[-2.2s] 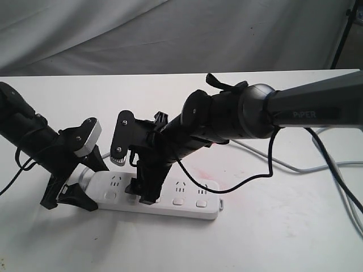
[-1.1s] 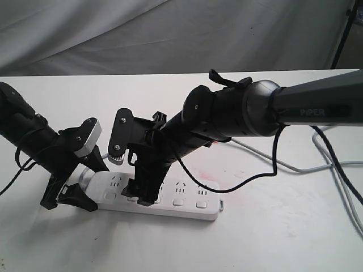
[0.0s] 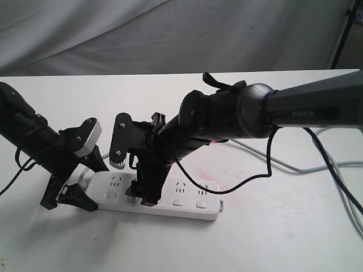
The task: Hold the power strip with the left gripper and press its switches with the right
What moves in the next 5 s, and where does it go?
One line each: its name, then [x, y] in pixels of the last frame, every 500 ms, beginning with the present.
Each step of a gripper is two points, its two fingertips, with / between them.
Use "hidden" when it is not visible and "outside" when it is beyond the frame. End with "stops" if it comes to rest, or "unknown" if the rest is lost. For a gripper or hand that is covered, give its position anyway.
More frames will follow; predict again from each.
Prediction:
robot's right gripper: [128, 197]/[135, 153] [129, 202]/[133, 158] [123, 198]/[131, 153] [119, 194]/[128, 150] [136, 193]/[144, 151] [145, 197]/[151, 155] [145, 199]/[153, 157] [147, 198]/[156, 157] [150, 199]/[158, 157] [154, 202]/[161, 160] [153, 201]/[160, 158]

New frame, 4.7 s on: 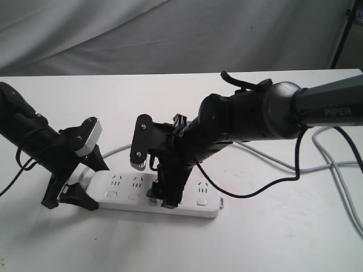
robot's right gripper: [154, 202]/[162, 159] [151, 198]/[158, 154] [144, 192]/[152, 146] [162, 192]/[170, 148] [170, 191]/[178, 149] [167, 191]/[176, 148] [168, 198]/[176, 156] [174, 202]/[182, 159] [175, 201]/[183, 159] [174, 203]/[183, 162] [157, 178]/[170, 134]

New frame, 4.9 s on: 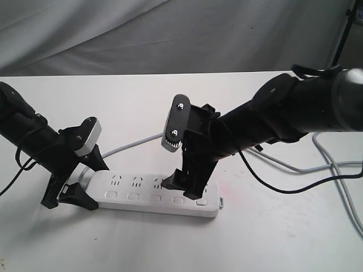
robot's right gripper: [160, 187]/[172, 143] [178, 172]/[191, 130] [187, 174]/[199, 132] [187, 183]/[198, 139] [192, 196]/[202, 154] [192, 199]/[202, 158] [193, 200]/[203, 159] [191, 204]/[201, 162] [193, 200]/[204, 159] [198, 204]/[205, 161] [196, 201]/[205, 159]

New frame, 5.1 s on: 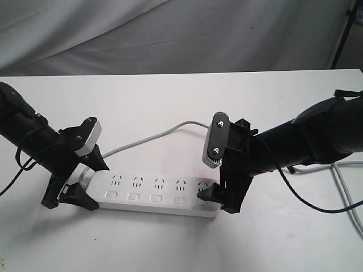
robot's right gripper: [195, 197]/[205, 155] [187, 178]/[200, 134] [180, 141]/[201, 98] [177, 69]/[188, 46] [194, 46]/[194, 46] [246, 9]/[246, 9] outside outside outside outside outside

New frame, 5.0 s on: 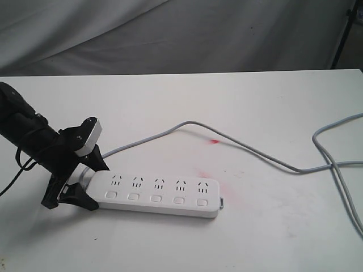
robot's left gripper: [112, 179]/[99, 210] [112, 179]/[99, 210] [112, 179]/[99, 210] [112, 179]/[99, 210] [112, 179]/[99, 210] [112, 179]/[99, 210] [112, 179]/[99, 210] [112, 179]/[99, 210] [112, 178]/[100, 210] [112, 150]/[101, 193] [86, 90]/[86, 111]

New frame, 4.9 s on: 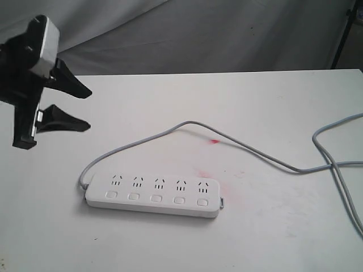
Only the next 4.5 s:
robot's left gripper: [93, 98]/[91, 130] [56, 56]/[56, 56] [50, 55]/[50, 55] [30, 6]/[30, 6] outside stops

